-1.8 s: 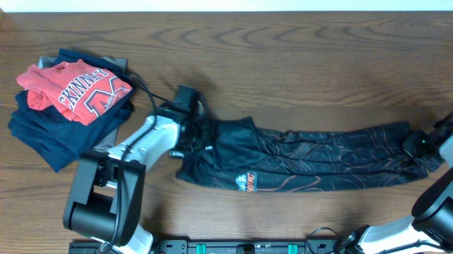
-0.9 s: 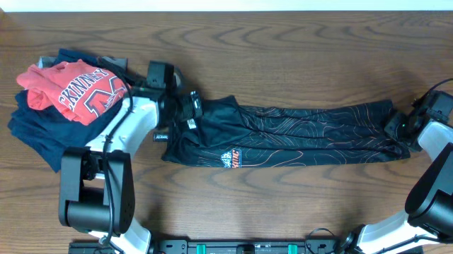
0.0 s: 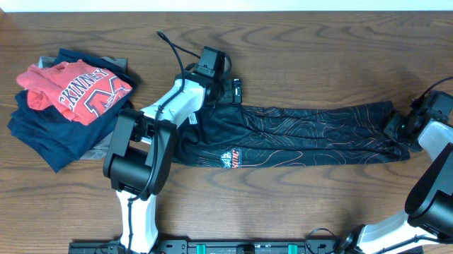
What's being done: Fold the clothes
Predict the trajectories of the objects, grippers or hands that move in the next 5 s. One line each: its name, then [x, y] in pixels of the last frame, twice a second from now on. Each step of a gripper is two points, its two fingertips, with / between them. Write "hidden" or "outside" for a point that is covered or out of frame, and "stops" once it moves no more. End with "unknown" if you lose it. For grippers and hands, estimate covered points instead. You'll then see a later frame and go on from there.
black patterned jersey: [280, 135] [280, 135] [280, 136] [282, 137] [283, 138] [283, 139] [283, 139] [283, 140] [271, 140] [258, 139] [253, 139]
robot's left gripper: [214, 95]/[240, 94] [220, 100]/[232, 100] [223, 105]/[223, 105] [213, 116]/[214, 116] [204, 127]/[227, 127] [192, 125]/[216, 123] [191, 129]/[215, 126] [190, 130]/[213, 127] [178, 129]/[201, 125] stops
robot's right gripper: [389, 130]/[396, 134] [389, 130]/[396, 134] [389, 130]/[396, 135] [389, 130]/[396, 135] [388, 131]/[400, 139] [389, 141]/[409, 152] [388, 140]/[410, 150] [397, 144]/[397, 144] [382, 127]/[382, 127] [319, 130]/[319, 130] [290, 135]/[290, 135]

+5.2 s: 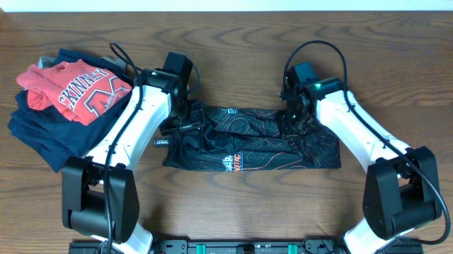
black patterned jersey: [251, 139] [251, 139] [251, 139] [251, 139] [251, 139] [251, 139] [252, 139] [251, 139] [237, 138] [247, 139] [257, 141]
robot's left gripper: [178, 130]/[201, 125] [177, 131]/[201, 126] [174, 132]/[200, 127] [174, 132]/[199, 127] [166, 134]/[196, 129] [165, 133]/[196, 132] [168, 140]/[194, 140] [179, 141]/[180, 141] [172, 119]/[173, 119] [257, 133]/[259, 134] [280, 130]/[282, 131]
robot's right gripper: [285, 135]/[285, 135] [269, 139]/[284, 138] [293, 138]/[307, 138] [265, 162]/[277, 159] [269, 162]/[281, 158] [285, 141]/[302, 138] [286, 141]/[304, 138] [303, 137]/[321, 137] [341, 136]/[360, 139] stops

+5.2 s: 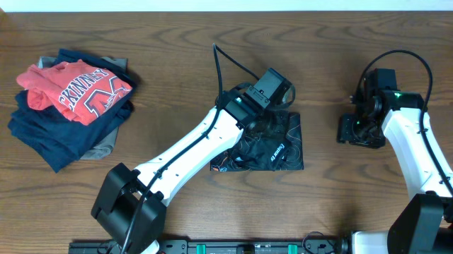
black patterned jersey: [258, 140] [257, 140] [261, 140] [264, 140] [268, 140] [268, 140] [268, 140] [268, 140] [258, 135] [249, 132] [246, 131]
robot's left gripper: [278, 128]/[281, 129] [203, 117]/[205, 116] [178, 113]/[180, 113] [178, 114]/[180, 113] [178, 115]/[180, 114] [198, 111]/[212, 110] [228, 108]/[241, 112] [240, 114]/[246, 116] [226, 113]/[227, 113] [211, 117]/[214, 117] [208, 123]/[211, 122]
robot's right gripper: [336, 138]/[355, 141] [279, 151]/[297, 143] [259, 160]/[272, 149] [282, 136]/[282, 136] [299, 121]/[322, 118] [301, 130]/[322, 130] [300, 133]/[320, 135] [300, 135]/[321, 137] [300, 135]/[320, 137] [287, 138]/[306, 137] [277, 151]/[285, 149]

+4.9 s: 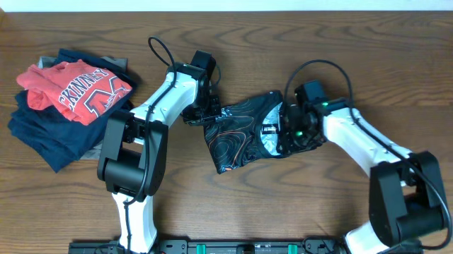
black patterned jersey: [246, 131] [246, 131] [242, 134] [241, 135] [241, 135] [242, 134] [242, 133] [175, 82] [114, 72] [91, 78] [77, 84]
robot's left gripper: [209, 123]/[212, 122] [206, 129]/[209, 129] [201, 146]/[205, 145] [194, 97]/[224, 98] [217, 105]/[242, 114] [247, 125]/[249, 126] [237, 113]/[238, 113] [175, 66]/[176, 66] [91, 53]/[93, 53] [61, 59]/[63, 58] [27, 98]/[48, 78]
robot's right gripper: [278, 150]/[290, 148] [295, 131]/[295, 131] [301, 125]/[312, 125] [309, 137]/[322, 138] [310, 143]/[323, 145] [311, 146]/[324, 148] [327, 139]/[341, 143] [337, 138]/[352, 143] stops

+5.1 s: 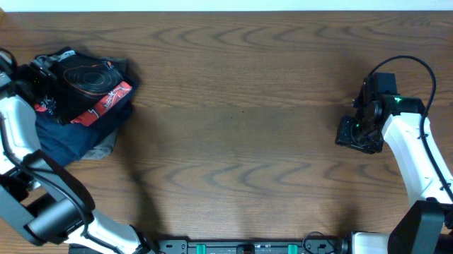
robot's left gripper: [22, 97]/[45, 75] [32, 63]/[64, 41] [146, 133]/[179, 126] [144, 150]/[180, 147] [120, 168]/[162, 177] [120, 177]/[162, 186] [128, 197]/[167, 203] [128, 198]/[167, 203] [128, 198]/[167, 203] [127, 197]/[166, 203] [118, 167]/[155, 162]
robot's right gripper: [337, 141]/[352, 146] [323, 124]/[356, 133] [313, 136]/[343, 144] [320, 146]/[353, 151] [337, 162]/[376, 163] [332, 180]/[369, 183] [332, 151]/[373, 146] [323, 145]/[361, 138] stops

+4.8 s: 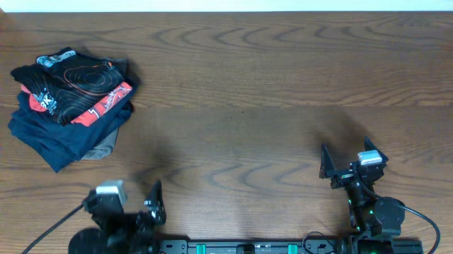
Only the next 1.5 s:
robot's left gripper: [120, 181]/[160, 180] [118, 148]/[153, 144] [127, 143]/[162, 142] [127, 143]/[163, 142]

